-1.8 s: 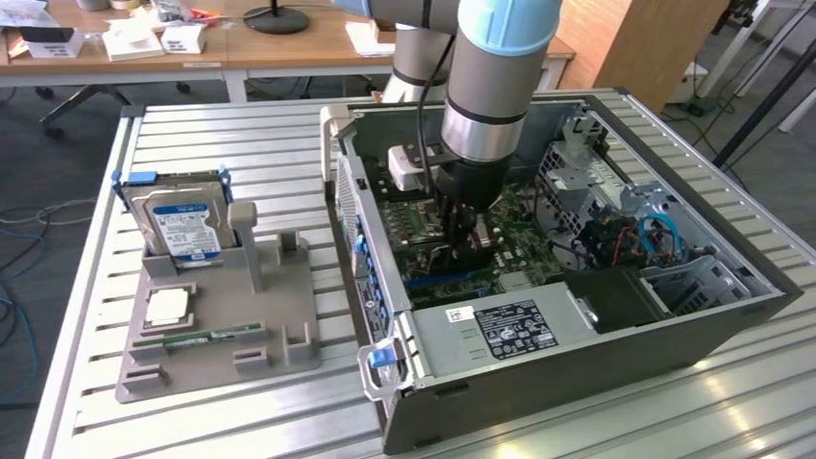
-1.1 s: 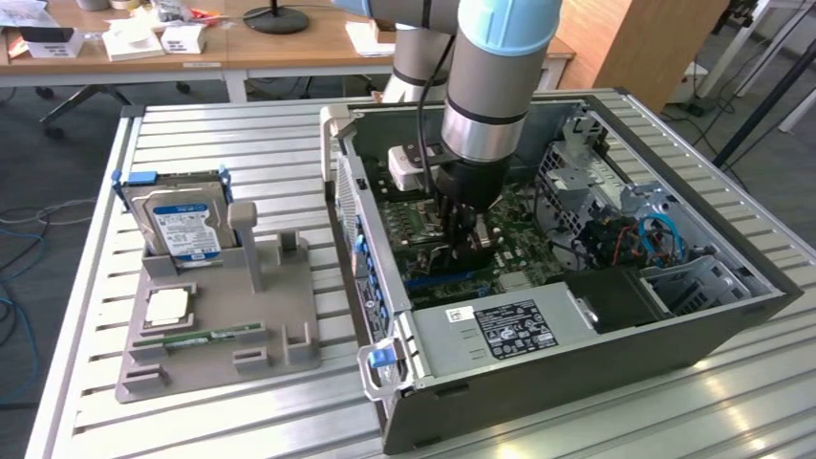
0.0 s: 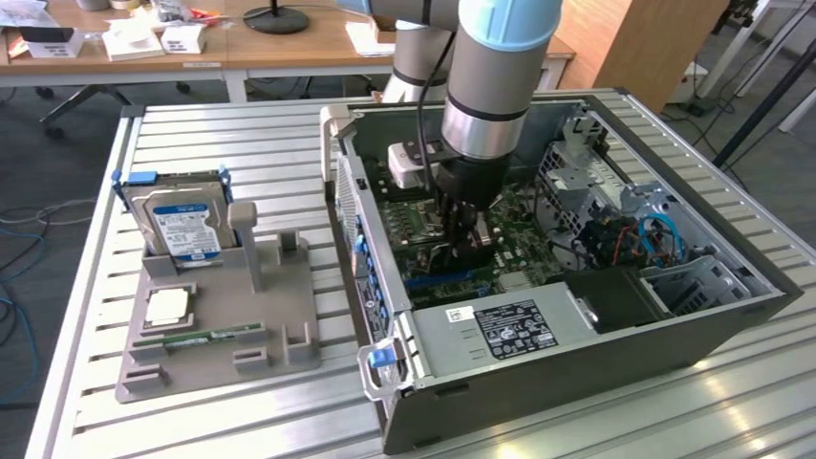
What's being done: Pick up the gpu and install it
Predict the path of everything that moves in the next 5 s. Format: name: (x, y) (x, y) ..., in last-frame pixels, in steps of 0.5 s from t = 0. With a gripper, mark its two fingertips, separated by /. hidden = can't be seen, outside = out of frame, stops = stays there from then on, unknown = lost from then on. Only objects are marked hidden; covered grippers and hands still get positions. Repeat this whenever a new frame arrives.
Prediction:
gripper: (449, 254)/(453, 263) (448, 254)/(453, 263) (448, 254)/(453, 263) (448, 254)/(453, 264) (448, 254)/(453, 264) (447, 253)/(453, 265) (447, 252)/(454, 266) (447, 252)/(454, 266) (447, 250)/(454, 264) (449, 244)/(456, 258) (452, 233)/(459, 247)

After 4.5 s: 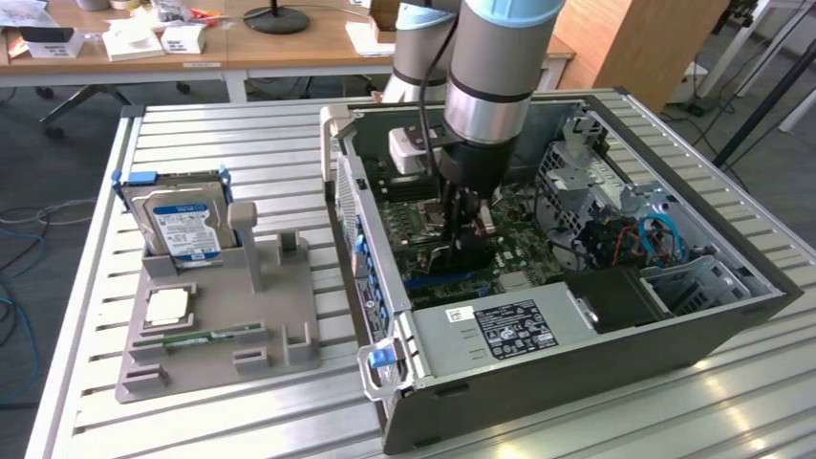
gripper: (449, 244)/(456, 258) (452, 233)/(459, 247) (455, 221)/(463, 235) (458, 210)/(466, 224) (461, 200)/(469, 215) (463, 192)/(471, 207) (464, 187)/(473, 201) (464, 187)/(473, 201) (464, 187)/(473, 201) (465, 188)/(472, 200) (468, 193)/(469, 195)

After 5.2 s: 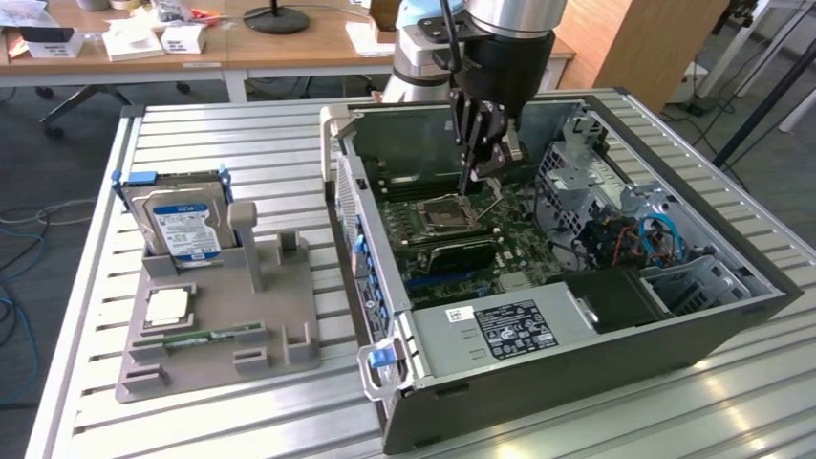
gripper: (469, 194)/(469, 194) (469, 194)/(469, 194) (468, 197)/(468, 197) (466, 201)/(467, 201) (465, 205)/(465, 205) (464, 209)/(464, 209) (464, 211)/(464, 212) (463, 215)/(463, 215) stops

